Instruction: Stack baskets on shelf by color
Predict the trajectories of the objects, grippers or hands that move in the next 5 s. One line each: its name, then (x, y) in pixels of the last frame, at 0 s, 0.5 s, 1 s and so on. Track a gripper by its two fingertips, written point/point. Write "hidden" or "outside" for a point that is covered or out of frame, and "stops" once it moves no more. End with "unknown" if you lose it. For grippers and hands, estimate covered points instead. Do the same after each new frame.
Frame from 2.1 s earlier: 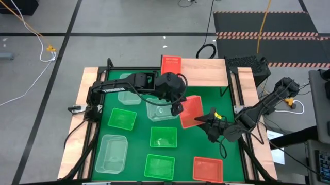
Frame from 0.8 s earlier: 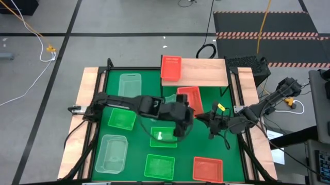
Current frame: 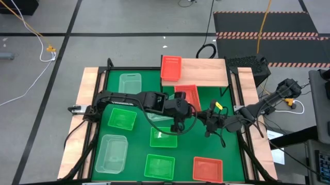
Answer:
red plastic basket: (187, 99) (188, 94) (172, 64) (172, 61) (173, 64) (174, 67) stops
red plastic basket: (208, 170) (208, 170) (208, 170) (208, 170) (208, 170) (208, 170) (208, 170) (208, 170) (208, 169) (208, 162) (201, 138)
robot's left gripper: (189, 112)/(189, 115) (185, 107)/(185, 107) (170, 76)/(170, 76) (170, 70)/(170, 70) (174, 74)/(174, 75) (172, 72)/(173, 77) (179, 93)/(179, 100) (190, 135)/(187, 141) (189, 129)/(188, 135) stops
robot's right gripper: (193, 113)/(193, 113) (197, 108)/(198, 105) (208, 104)/(211, 99) (212, 100)/(214, 96) (214, 104)/(216, 99) (215, 105)/(217, 100) (209, 122)/(209, 117) (216, 164)/(214, 160) (226, 166)/(222, 164) (221, 165)/(218, 164) (210, 147)/(210, 147)

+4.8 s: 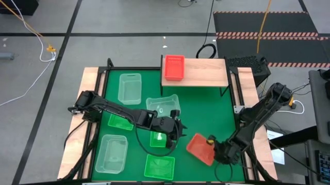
red plastic basket: (202, 149) (199, 121) (193, 115) (189, 115) (189, 119) (189, 120) (184, 100) (175, 60) (176, 60) (175, 63) (174, 65)
robot's left gripper: (187, 129)/(186, 135) (195, 128)/(194, 135) (193, 119)/(193, 128) (189, 123)/(188, 132) (189, 132)/(189, 132) (189, 134)/(189, 135) (183, 116)/(183, 116) (175, 69)/(175, 70) (177, 71)/(177, 71) (174, 73)/(174, 74) (176, 70)/(176, 75)
robot's right gripper: (215, 155)/(215, 155) (203, 134)/(203, 133) (196, 128)/(196, 128) (192, 127)/(192, 127) (191, 132)/(191, 132) (194, 137)/(193, 134) (214, 113)/(213, 108) (215, 110)/(215, 105) (215, 111)/(214, 105) (214, 111)/(214, 106) (208, 116)/(208, 111)

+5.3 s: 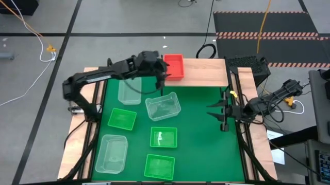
green plastic basket: (122, 119) (122, 119) (122, 119) (122, 119) (127, 119) (140, 128) (166, 108) (196, 76) (202, 64) (197, 66) (195, 67)
robot's left gripper: (169, 65)/(171, 74) (145, 102)/(148, 108) (136, 119)/(139, 122) (132, 119)/(136, 122) (136, 124)/(137, 125) (142, 134)/(142, 135) (161, 124)/(161, 125) (194, 77)/(194, 77) (199, 71)/(199, 72) (196, 74)/(196, 74) (194, 75)/(195, 76)
robot's right gripper: (208, 112)/(208, 107) (207, 102)/(208, 97) (208, 100)/(209, 96) (208, 101)/(209, 96) (207, 101)/(209, 97) (206, 108)/(207, 103) (206, 111)/(206, 106) (208, 109)/(208, 104) (210, 108)/(210, 103) stops

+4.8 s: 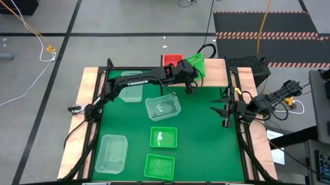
robot's left gripper: (196, 75)/(196, 76) (194, 74)/(195, 77) (193, 74)/(194, 78) (190, 74)/(191, 79) (194, 81)/(195, 85) (191, 75)/(192, 79) (185, 80)/(186, 85) (183, 130)/(183, 135) (183, 127)/(186, 131) (180, 132)/(184, 134) (176, 135)/(179, 138)

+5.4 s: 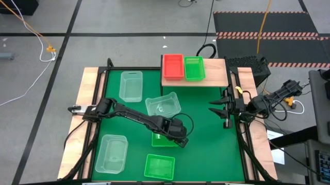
green plastic basket: (166, 136) (169, 133) (167, 138) (178, 114) (189, 90) (191, 77) (193, 65) (195, 59) (195, 62) (194, 66) (194, 66)
robot's left gripper: (177, 137)/(180, 140) (176, 141)/(180, 143) (175, 151)/(175, 151) (182, 153)/(182, 153) (186, 101)/(186, 101) (195, 60)/(195, 60) (196, 68)/(196, 68) (196, 71)/(196, 71) (194, 72)/(194, 73) (193, 71)/(193, 74) (184, 69)/(185, 76)

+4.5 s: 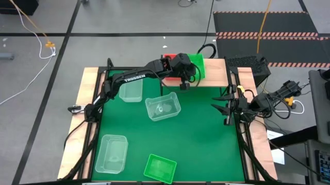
green plastic basket: (160, 169) (160, 169) (160, 169) (160, 169) (167, 160) (173, 151) (176, 143) (176, 143) (178, 142) (179, 142) (176, 142)
robot's left gripper: (193, 71)/(193, 74) (184, 69)/(185, 76) (162, 108)/(164, 115) (164, 141)/(162, 148) (162, 153)/(159, 159) (170, 138)/(170, 139) (174, 135)/(173, 140) (168, 146)/(164, 150) (167, 143)/(166, 144) (168, 145)/(168, 146) (169, 143)/(164, 148)

